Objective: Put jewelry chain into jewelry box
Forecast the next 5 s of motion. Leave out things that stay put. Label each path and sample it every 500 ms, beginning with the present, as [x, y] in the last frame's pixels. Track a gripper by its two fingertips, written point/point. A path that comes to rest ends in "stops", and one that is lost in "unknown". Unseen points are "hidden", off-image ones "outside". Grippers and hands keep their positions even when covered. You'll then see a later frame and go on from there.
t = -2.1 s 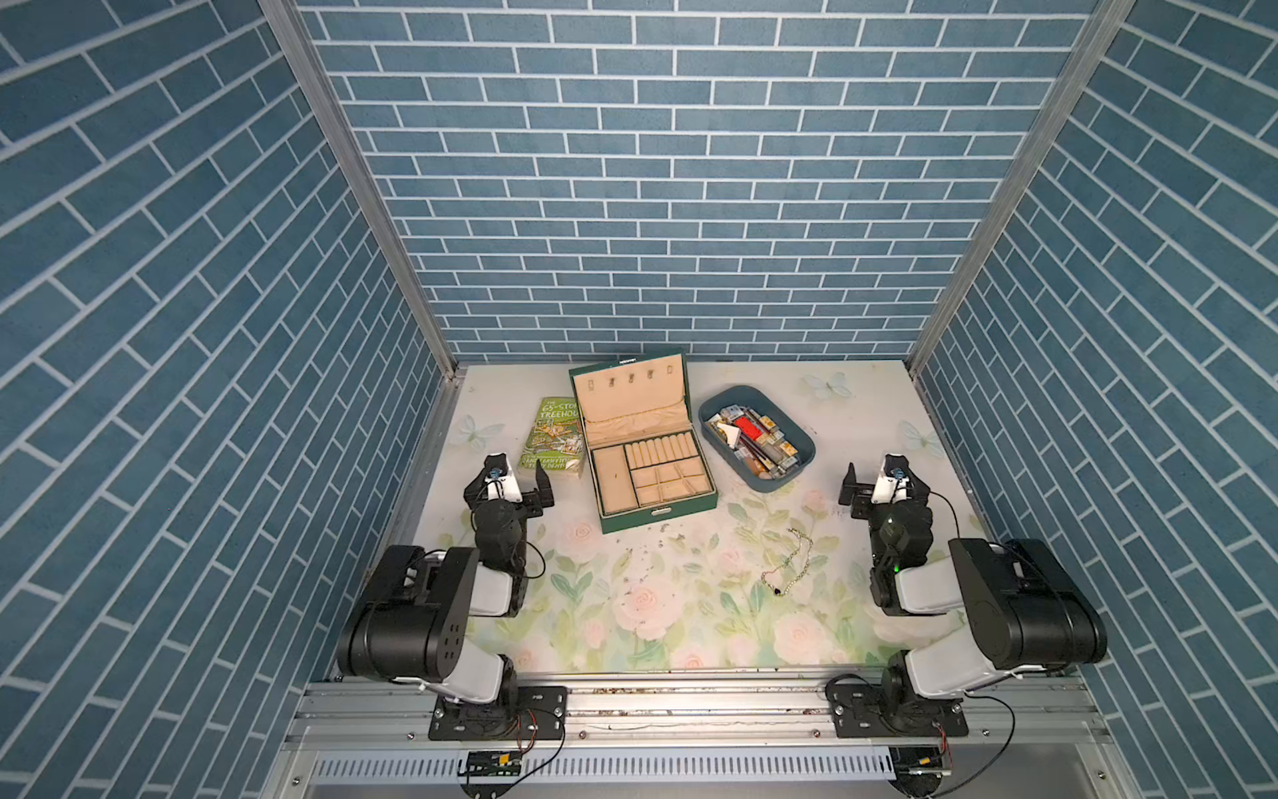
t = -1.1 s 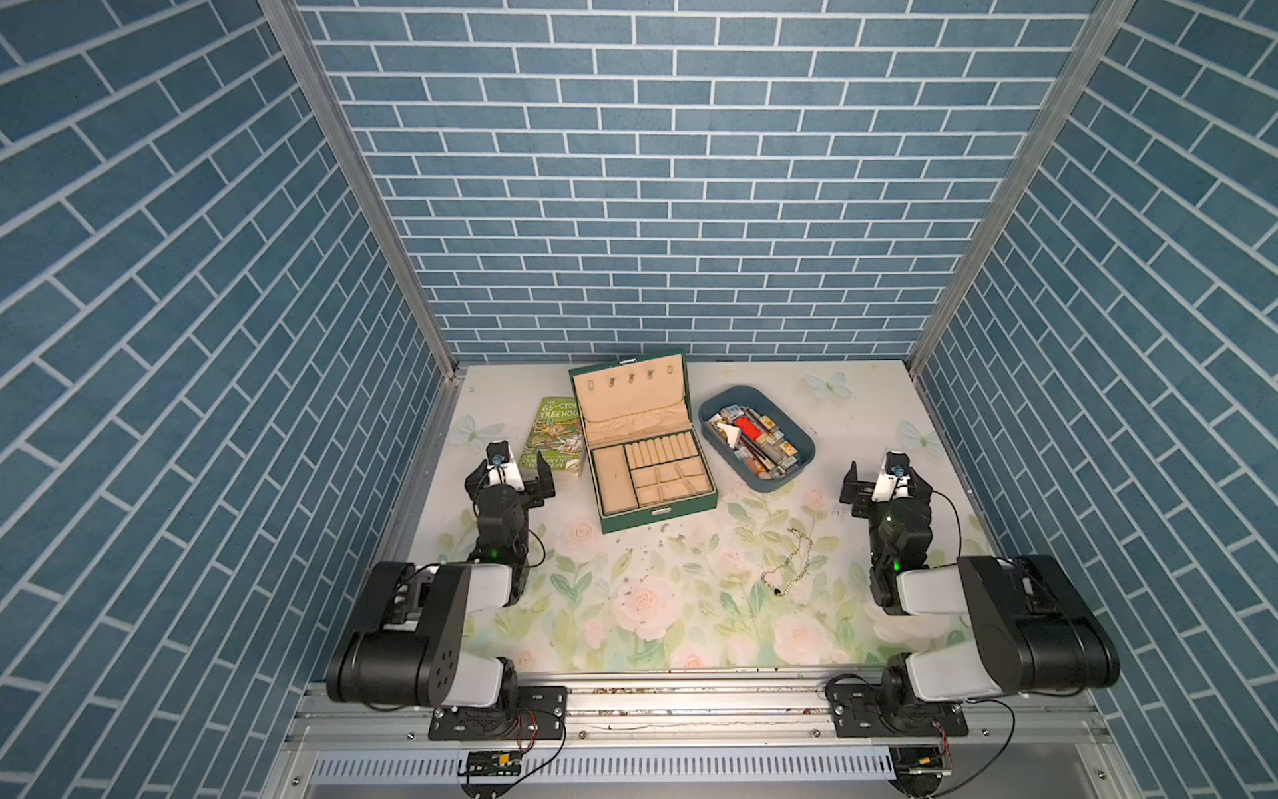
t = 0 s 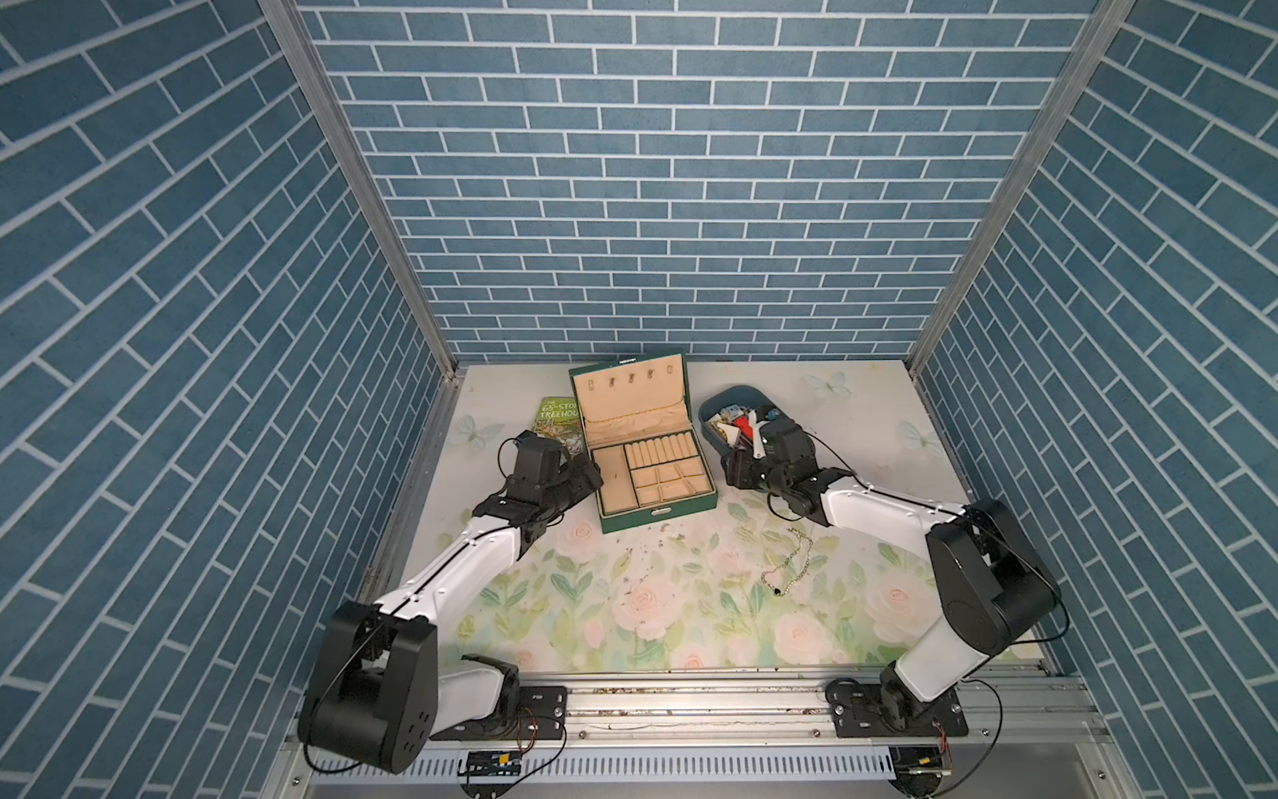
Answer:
green jewelry box: [643, 445] [644, 445] [647, 443] [663, 457] [659, 479] stops
robot's left gripper: [565, 491]/[597, 467] [584, 502]/[609, 485] [600, 503]/[609, 498] [610, 517]/[619, 514] [603, 539]/[612, 535] [580, 539]/[619, 524] [553, 505]/[599, 491] [558, 522]/[601, 506] stops
robot's right gripper: [722, 461]/[750, 461] [704, 472]/[721, 471] [709, 473]/[711, 473] [723, 500]/[727, 500] [721, 529]/[726, 529] [714, 540]/[740, 541] [790, 548]/[814, 552] [802, 582]/[814, 586] [784, 556]/[830, 582] [791, 568]/[825, 587] [786, 578]/[805, 589]

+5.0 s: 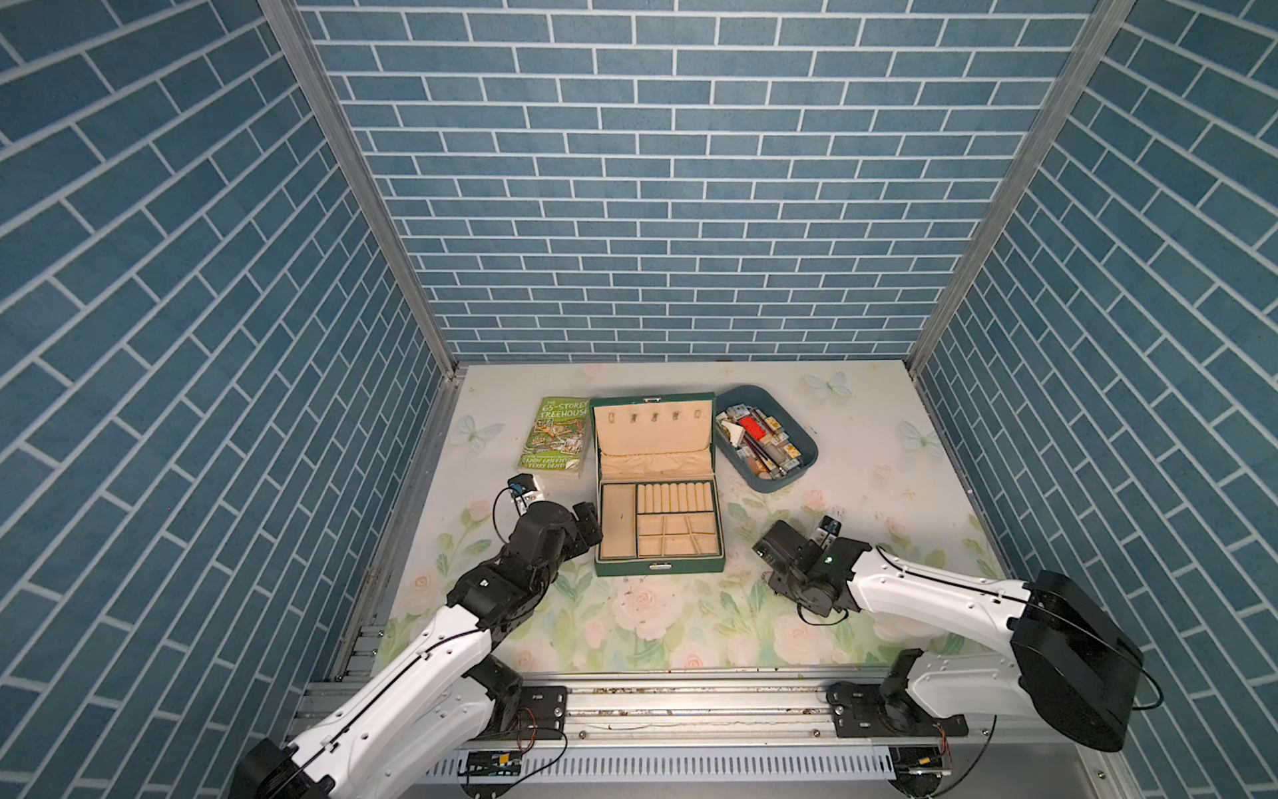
thin jewelry chain: [789, 561] [789, 561] [787, 562] [782, 552] [777, 513] [764, 472] [750, 446] [737, 441] [726, 443] [727, 455] [728, 456]
robot's left gripper: [550, 526]/[593, 508] [551, 529]/[595, 511] [550, 529]/[594, 511] [546, 528]/[590, 509] [546, 511]/[590, 492] [555, 488]/[602, 474] [599, 467]/[634, 475] [632, 466]/[660, 491] [654, 455]/[681, 486] [645, 447]/[677, 471] [635, 452]/[663, 427]
robot's right gripper: [785, 577]/[804, 589] [790, 582]/[803, 590] [797, 582]/[800, 584] [793, 528]/[795, 529] [797, 465]/[800, 465] [788, 407]/[791, 407] [755, 386]/[758, 385] [734, 382]/[737, 381] [718, 395]/[720, 393] [720, 407]/[722, 405] [727, 403]/[729, 401]

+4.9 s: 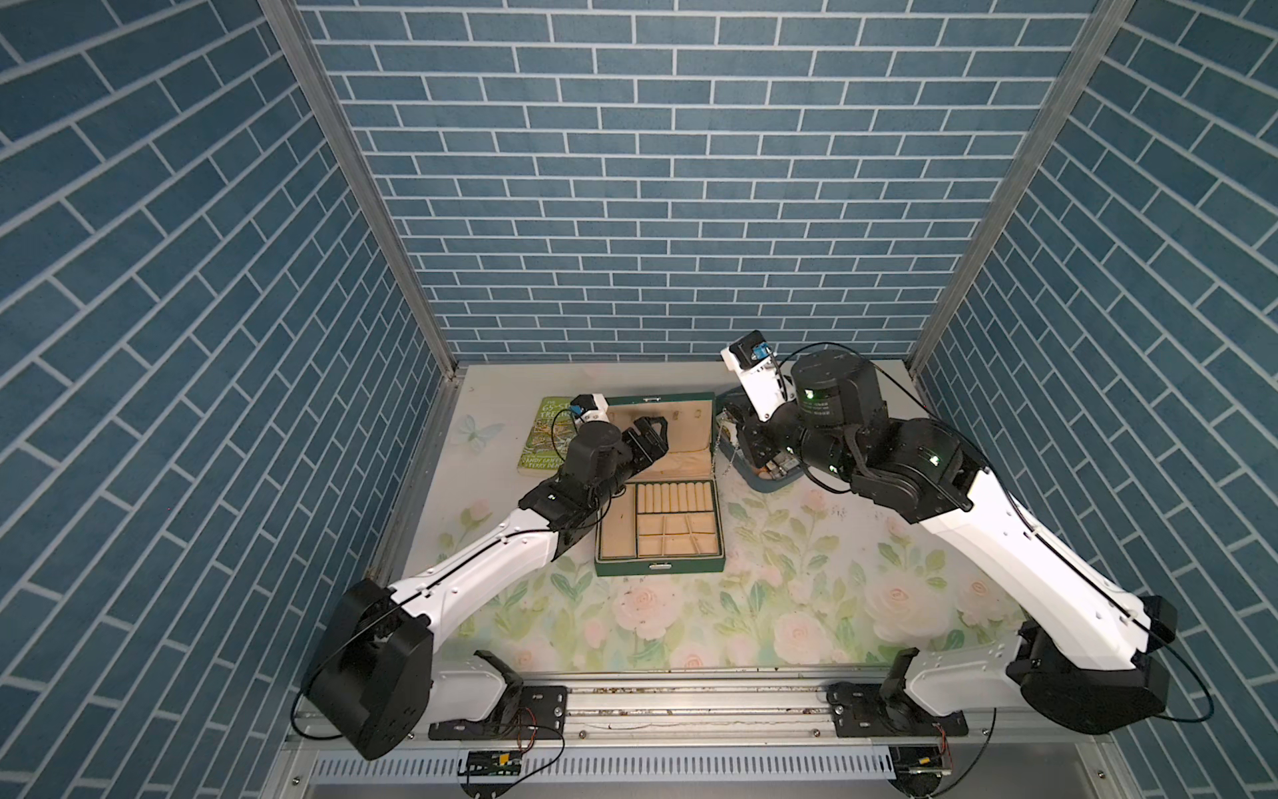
robot's left gripper: [633, 442]/[665, 421] [639, 465]/[653, 431] [660, 453]/[671, 418] [664, 446]/[672, 411] [668, 447]/[675, 414] [669, 441]/[676, 407] [674, 437]/[682, 406] [669, 439]/[675, 416] [666, 439]/[671, 420] [665, 440]/[669, 423] [660, 450]/[665, 433]
robot's right gripper: [725, 403]/[728, 401] [736, 409]/[738, 407] [740, 407]/[742, 405] [738, 407]/[740, 405] [739, 412]/[742, 410] stops

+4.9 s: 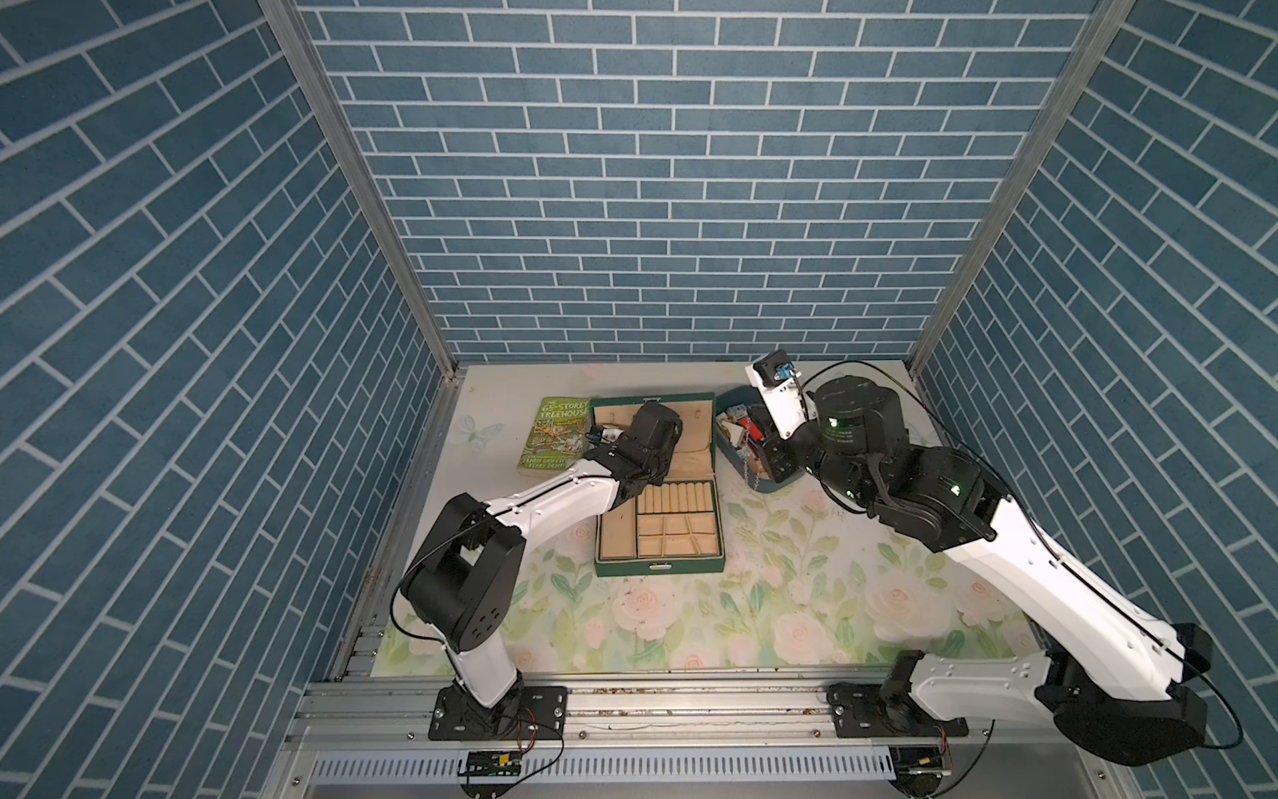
robot's left gripper: [661, 449]/[665, 433] [660, 435]/[668, 407] [669, 427]/[677, 400] [666, 429]/[674, 404] [668, 434]/[677, 407] [674, 439]/[684, 413] [674, 436]/[683, 412] [668, 438]/[675, 419] [668, 436]/[673, 421] [668, 437]/[673, 421] [662, 432]/[670, 408]

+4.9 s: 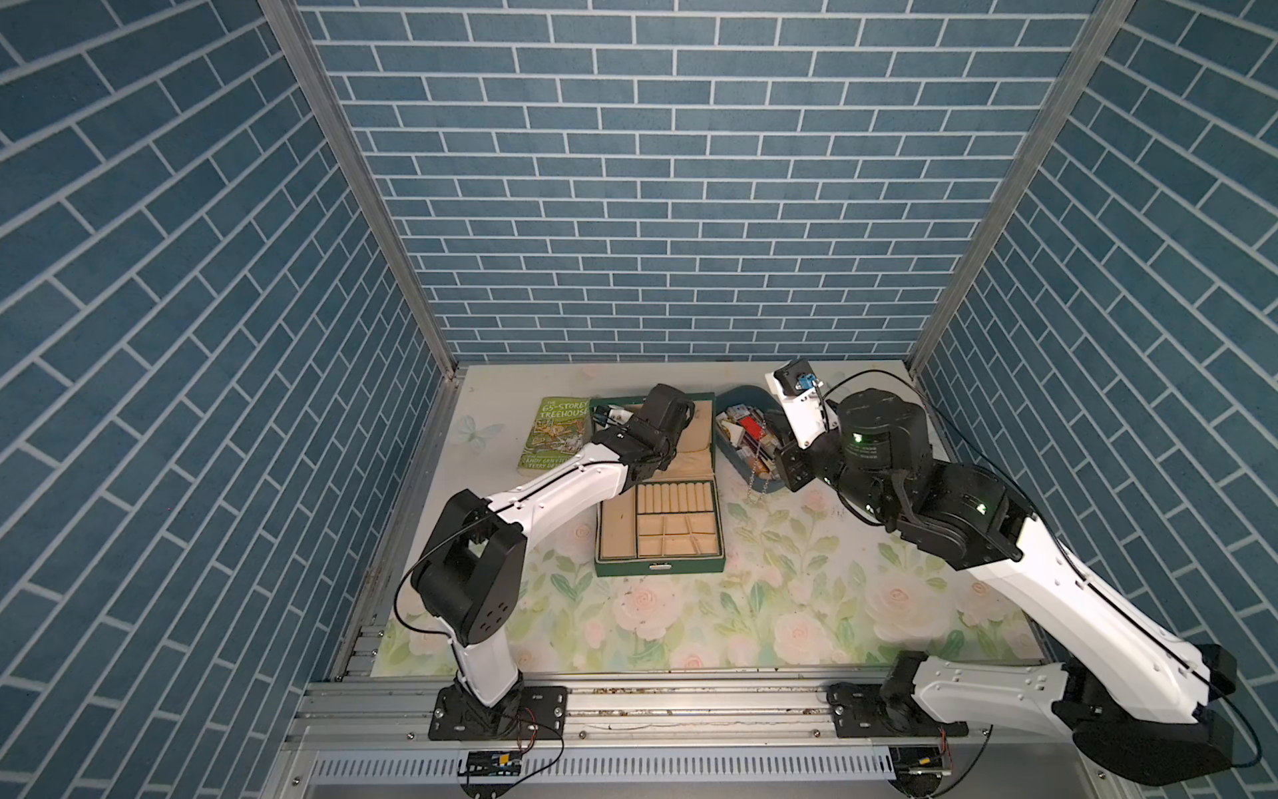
thin jewelry chain: [757, 473] [755, 471] [743, 471] [731, 470] stops
robot's left gripper: [662, 437]/[670, 413] [638, 412]/[650, 385] [619, 441]/[655, 450] [644, 483]/[670, 517] [675, 490]/[696, 525] [707, 491]/[721, 527] [720, 500]/[730, 533] [726, 506]/[733, 533] [729, 503]/[735, 525] [730, 509]/[735, 524] [732, 516]/[733, 518]
robot's right gripper: [766, 417]/[768, 416] [764, 414]/[766, 412] [752, 420]/[754, 418] [734, 422]/[736, 420] stops

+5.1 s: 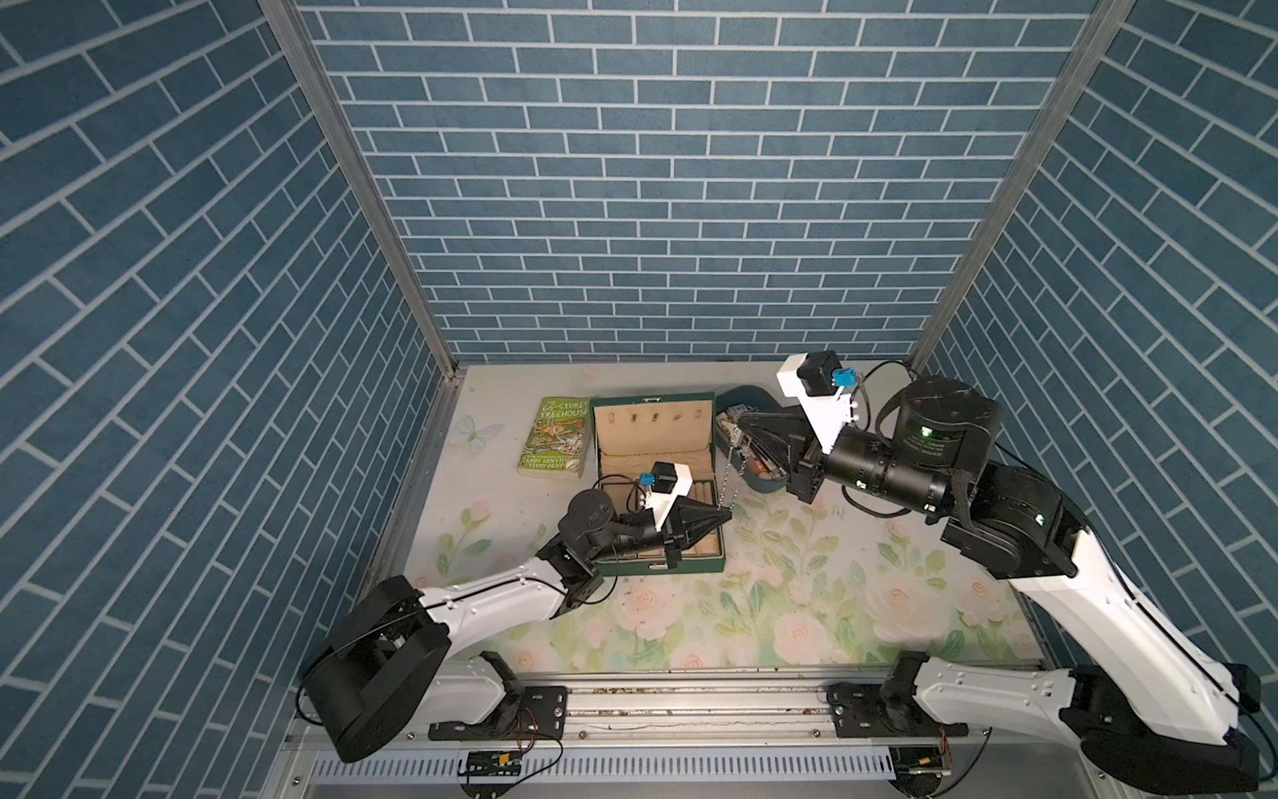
thin jewelry chain: [731, 469] [709, 457] [691, 438] [690, 437] [679, 422] [680, 416] stops
robot's left gripper: [730, 514]/[731, 515] [689, 476]/[691, 478] [642, 433]/[644, 434] [642, 431]/[644, 431] [625, 409]/[627, 409] [624, 397]/[626, 397] [633, 390]/[635, 390] stops
robot's right gripper: [740, 422]/[741, 420] [748, 422]/[750, 420] [752, 425]/[754, 424] [739, 422]/[741, 422] [726, 415]/[728, 414] [720, 407]/[722, 407] [721, 400]/[723, 400] stops

